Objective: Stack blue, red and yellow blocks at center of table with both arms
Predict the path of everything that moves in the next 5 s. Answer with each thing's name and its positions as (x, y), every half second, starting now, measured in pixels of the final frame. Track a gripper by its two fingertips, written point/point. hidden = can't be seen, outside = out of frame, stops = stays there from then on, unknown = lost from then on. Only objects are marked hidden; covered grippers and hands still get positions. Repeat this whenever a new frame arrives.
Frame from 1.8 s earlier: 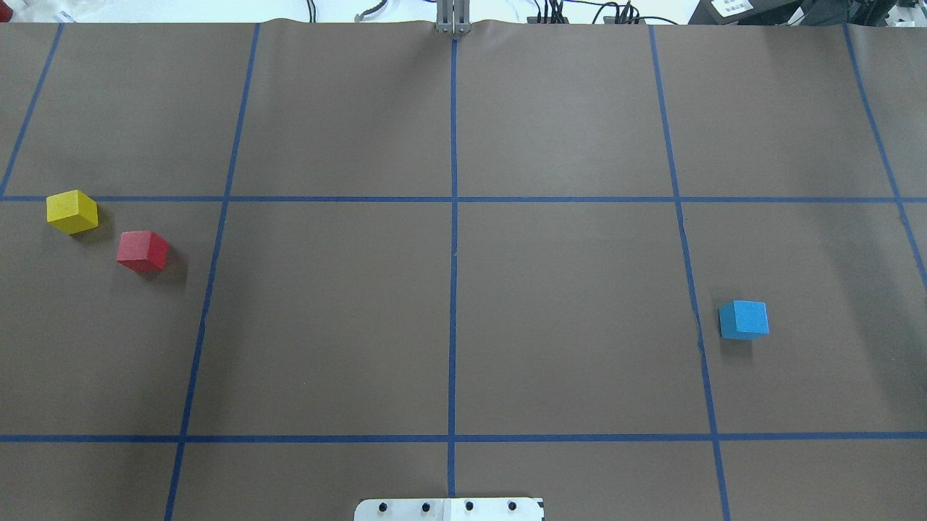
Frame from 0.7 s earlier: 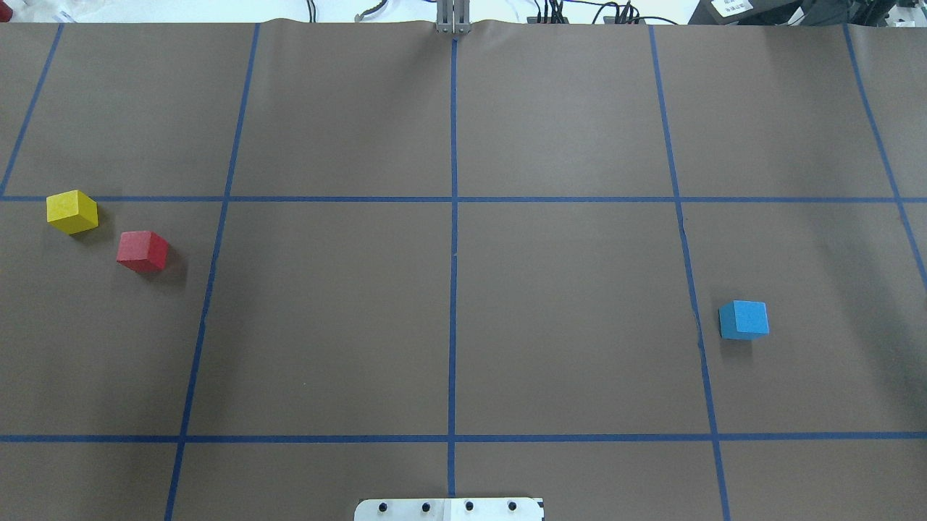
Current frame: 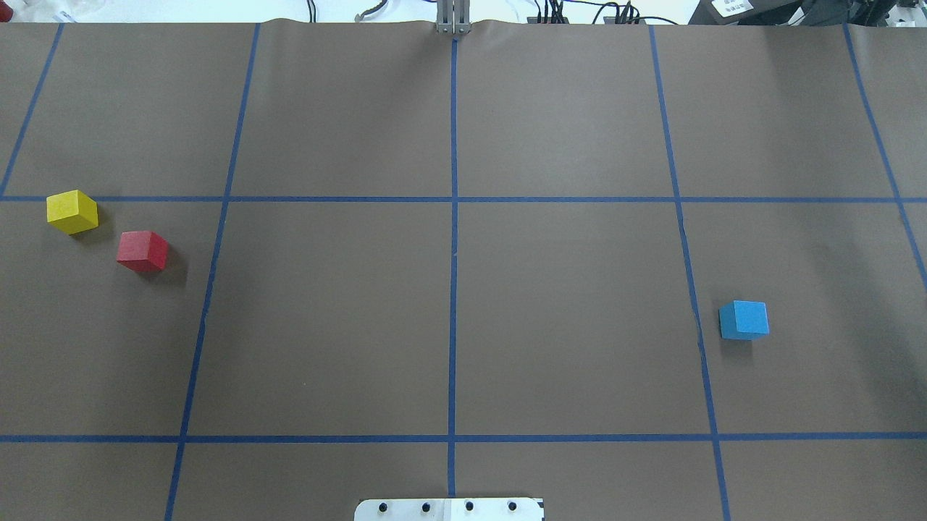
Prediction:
blue block: (743, 320) (743, 320) (743, 320) (743, 320) (743, 320) (739, 318) (651, 285) (532, 256) (458, 253) hidden hidden
robot's right gripper: outside (797, 185)/(856, 190) (720, 259)/(778, 265) (725, 298)/(782, 301) (719, 314)/(771, 315) (718, 315)/(748, 315) (630, 281)/(661, 281) (511, 247)/(542, 247) (439, 248)/(469, 248) (432, 260)/(463, 260) (421, 263)/(472, 262)

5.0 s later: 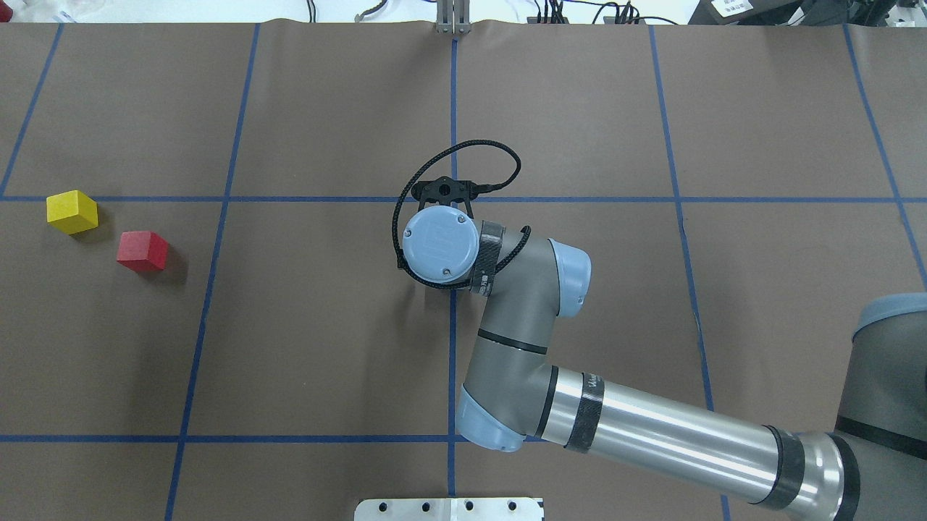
red block: (142, 250) (142, 250) (142, 250) (142, 250) (142, 250) (145, 250) (150, 249) (171, 224) (258, 214) (372, 209) (437, 232)
robot's left gripper: outside outside outside (12, 181)/(66, 185) (102, 245)/(155, 253) (118, 254)/(169, 264) (137, 252)/(172, 260) (150, 239)/(179, 247) (244, 187)/(275, 194) (363, 207)/(395, 211) (433, 239)/(466, 242)
robot's right gripper: (421, 263)/(472, 262) (444, 183)/(500, 187) (600, 71)/(660, 70) (851, 48)/(909, 31) outside outside outside outside outside outside outside

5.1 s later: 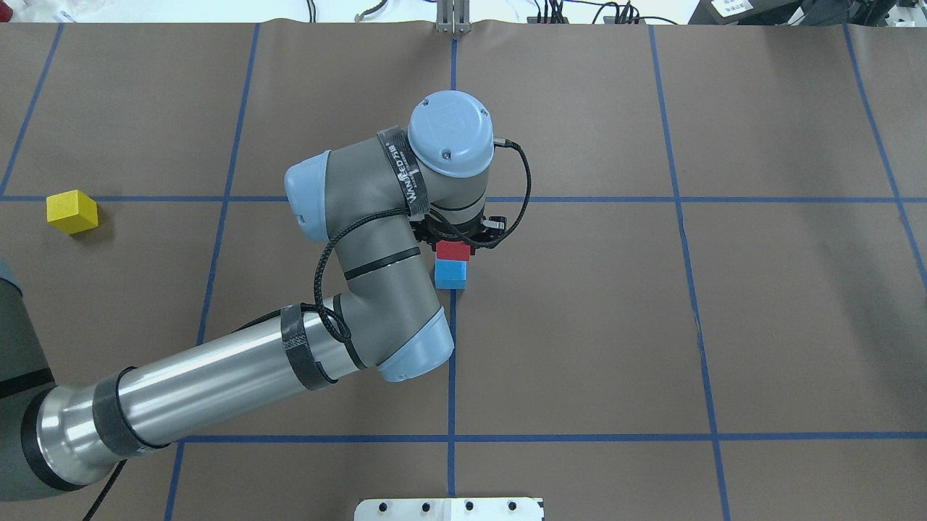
robot's left gripper: (437, 245)/(470, 248) (436, 254)/(468, 258) (434, 257)/(466, 261) (435, 257)/(467, 261) (431, 255)/(474, 261) (393, 221)/(450, 232) (226, 160)/(281, 181) (68, 152)/(127, 169) (40, 169)/(103, 168) (26, 201)/(81, 197) (26, 206)/(80, 203)

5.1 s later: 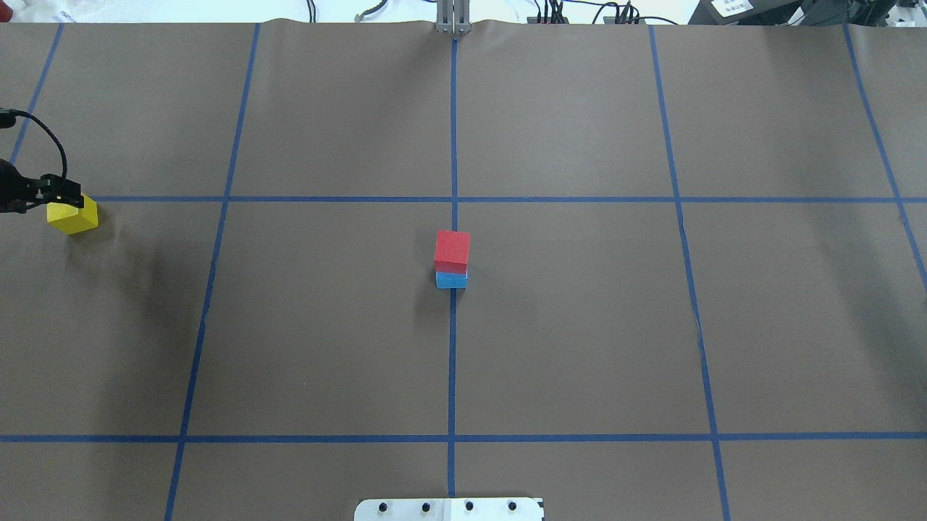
yellow block: (72, 211) (71, 212) (70, 213) (79, 210) (142, 173) (269, 139) (389, 172) (429, 210) (452, 232) stops
robot's left gripper: (27, 206)/(80, 202) (31, 209)/(81, 203) (43, 212)/(90, 207) (72, 215)/(102, 213) (125, 173)/(155, 171) (257, 139)/(289, 138) (408, 181)/(443, 180) (441, 226)/(476, 226) (436, 235)/(470, 236) (434, 236)/(468, 237) (429, 236)/(477, 238)

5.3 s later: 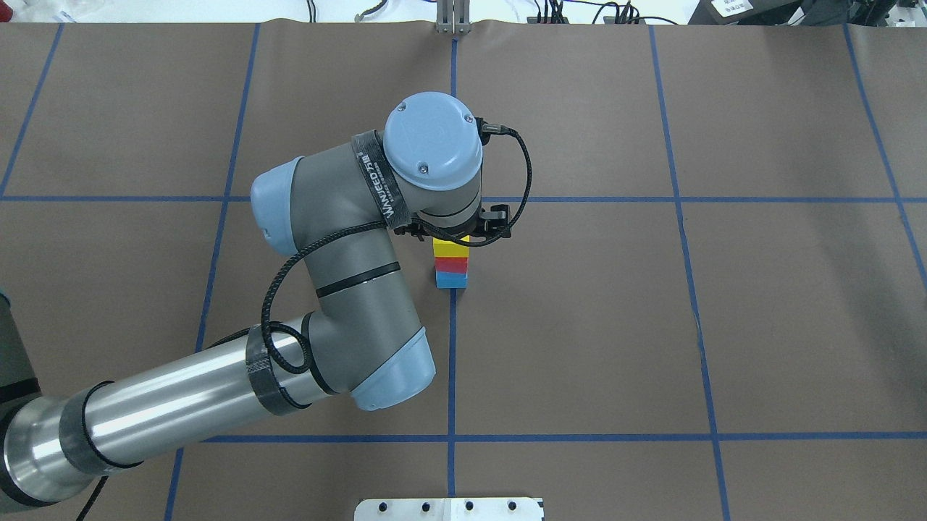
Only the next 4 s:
robot's left gripper: (424, 233)/(483, 236) (268, 156)/(337, 169) outside/(22, 98) outside outside outside outside outside outside

